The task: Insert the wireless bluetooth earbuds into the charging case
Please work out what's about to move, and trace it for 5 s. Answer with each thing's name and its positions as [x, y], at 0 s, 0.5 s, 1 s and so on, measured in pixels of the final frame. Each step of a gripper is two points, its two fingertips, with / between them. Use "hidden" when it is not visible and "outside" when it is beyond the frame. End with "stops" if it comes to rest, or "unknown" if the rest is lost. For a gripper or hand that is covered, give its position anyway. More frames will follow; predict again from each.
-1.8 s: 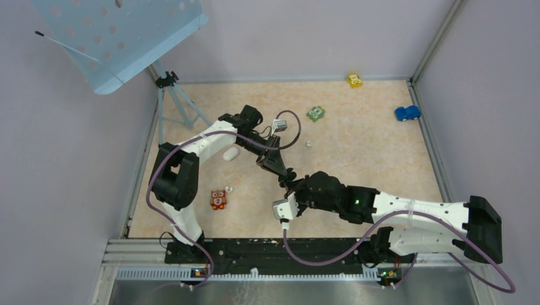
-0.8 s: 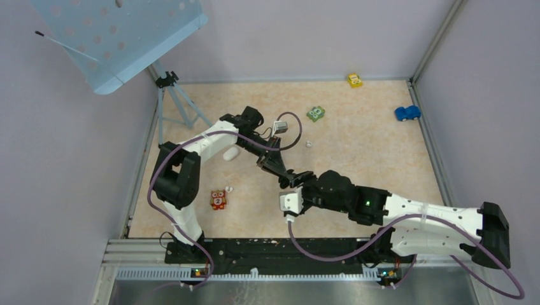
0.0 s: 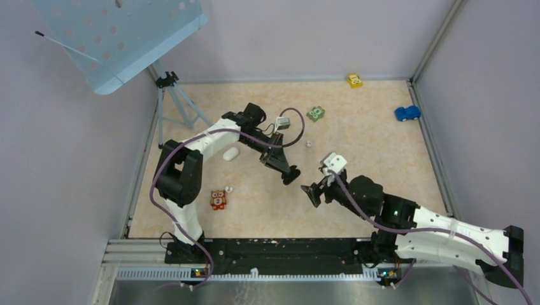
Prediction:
black earbud charging case: [291, 174] [299, 159] [295, 125] stops
white earbud charging case: [230, 153] [230, 153] [230, 153] [230, 153] [230, 153] [230, 153] hidden [232, 154] [235, 156] [237, 159] [243, 161]
robot's left gripper: [289, 172]/[290, 171] [296, 157]/[297, 156] [294, 125]/[295, 123] [295, 122]/[297, 120] [290, 124]/[299, 116] [265, 128]/[283, 126] [223, 162]/[245, 161] [220, 150]/[238, 148] [232, 154]/[245, 153] [232, 159]/[245, 159] [239, 162]/[245, 163]
robot's right gripper: [302, 184]/[319, 168] [318, 165]/[339, 165] [325, 157]/[344, 162] [330, 153]/[350, 158] [331, 155]/[352, 160] [329, 157]/[350, 162] [323, 155]/[344, 159] stops

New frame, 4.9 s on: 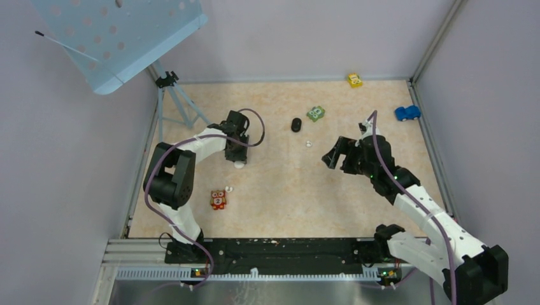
white earbud charging case: [239, 161] [269, 161] [291, 162] [291, 164] [290, 166] [297, 159] [298, 162] [298, 163] [298, 163] [300, 160] [302, 156]
robot's left gripper: [238, 162]/[244, 162] [271, 155]/[277, 156] [291, 161]/[295, 164] [293, 164]/[297, 166] [292, 163]/[296, 167] [284, 158]/[292, 163] [283, 159]/[285, 160] [293, 165]/[292, 165] [296, 166]/[295, 166] [298, 165]/[297, 165] [300, 156]/[301, 156]
robot's right gripper: [324, 157]/[343, 161] [321, 160]/[341, 167] [302, 148]/[312, 157] [295, 152]/[301, 159] [292, 160]/[292, 161] [299, 155]/[300, 156] [301, 158]/[301, 158] [301, 157]/[301, 156] [301, 159]/[301, 158] [299, 157]/[303, 155] [310, 152]/[314, 151]

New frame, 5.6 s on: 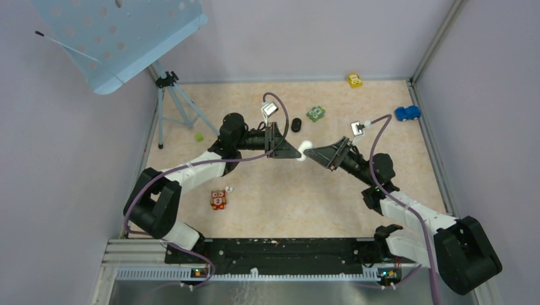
white earbud charging case: [304, 151] [302, 153] [302, 154] [299, 156] [299, 155] [299, 155] [295, 154] [292, 154] [289, 156] stops
robot's left gripper: [301, 155]/[301, 155] [299, 155]/[301, 153] [287, 145]/[292, 148] [288, 151]/[292, 153] [294, 154]/[295, 154] [298, 156]/[298, 156] [293, 154]/[293, 154] [287, 153]/[287, 153] [285, 157]/[285, 157] stops
robot's right gripper: [304, 150]/[306, 150] [303, 151]/[303, 151] [303, 154]/[303, 154] [300, 156]/[300, 155] [300, 154]/[300, 154] [300, 154]/[300, 154] [299, 154]/[300, 154] [300, 157]/[303, 157] [294, 154]/[300, 153] [289, 154]/[295, 154] [287, 154]/[290, 156]

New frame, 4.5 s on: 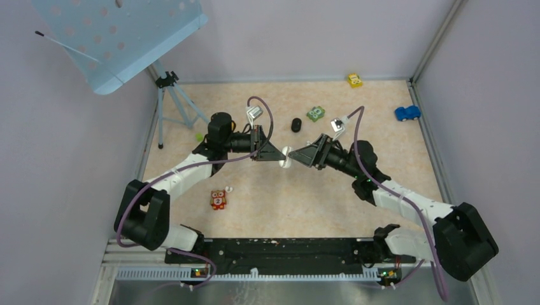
robot's left gripper: [285, 157]/[285, 157] [285, 157]/[285, 157] [284, 157]/[284, 156] [276, 151]/[280, 148] [278, 158]/[285, 158] [276, 160]/[283, 161] [265, 153]/[273, 154] [269, 152]/[276, 153] [276, 153]/[281, 154] [278, 154]/[282, 153] [283, 159]/[285, 158]

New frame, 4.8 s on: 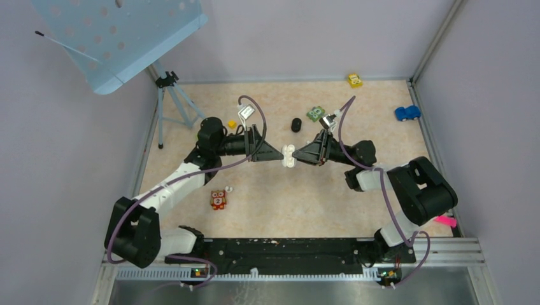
white earbud charging case: [289, 156] [289, 156] [289, 156] [289, 156] [289, 156] [289, 157] [290, 161] [294, 198] [290, 229] [282, 234] [279, 238]
robot's left gripper: [281, 156]/[283, 156] [286, 159]/[287, 158] [286, 159]/[287, 158] [286, 157]/[287, 156] [286, 157]/[286, 156] [286, 156]/[287, 155] [286, 156]/[286, 156] [278, 158]/[278, 158] [275, 160]/[275, 160] [270, 171]/[271, 170] [249, 182]/[258, 177]
robot's right gripper: [292, 153]/[291, 155] [292, 153]/[291, 155] [292, 153]/[291, 155] [292, 154]/[291, 155] [292, 154]/[291, 155] [292, 154]/[291, 156] [293, 155]/[291, 157] [297, 157]/[294, 157] [293, 155]/[296, 156] [301, 170]/[315, 168] [284, 227]/[300, 211]

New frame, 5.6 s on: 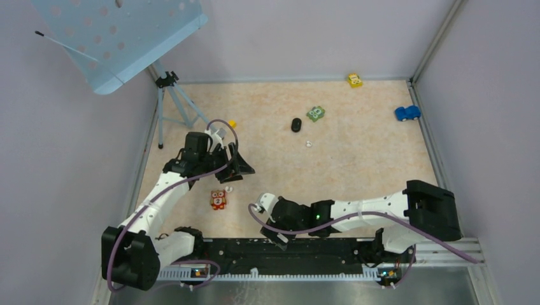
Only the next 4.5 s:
white earbud charging case: [279, 238] hidden [282, 202] [280, 191] [278, 179] [287, 186] [291, 186] [294, 186] [292, 187] [286, 185]
robot's left gripper: [243, 177]/[254, 171] [244, 177]/[254, 171] [243, 178]/[255, 171] [254, 181]/[261, 172] [253, 176]/[260, 165] [249, 177]/[258, 166] [249, 180]/[258, 169] [246, 175]/[258, 166] [245, 178]/[258, 168] [251, 182]/[262, 173]
robot's right gripper: [273, 240]/[283, 219] [276, 241]/[282, 228] [280, 213]/[286, 207] [274, 178]/[277, 176] [275, 178]/[277, 179] [284, 181]/[296, 182] [288, 183]/[306, 182] [283, 191]/[301, 178] [291, 192]/[299, 184] [292, 195]/[298, 189]

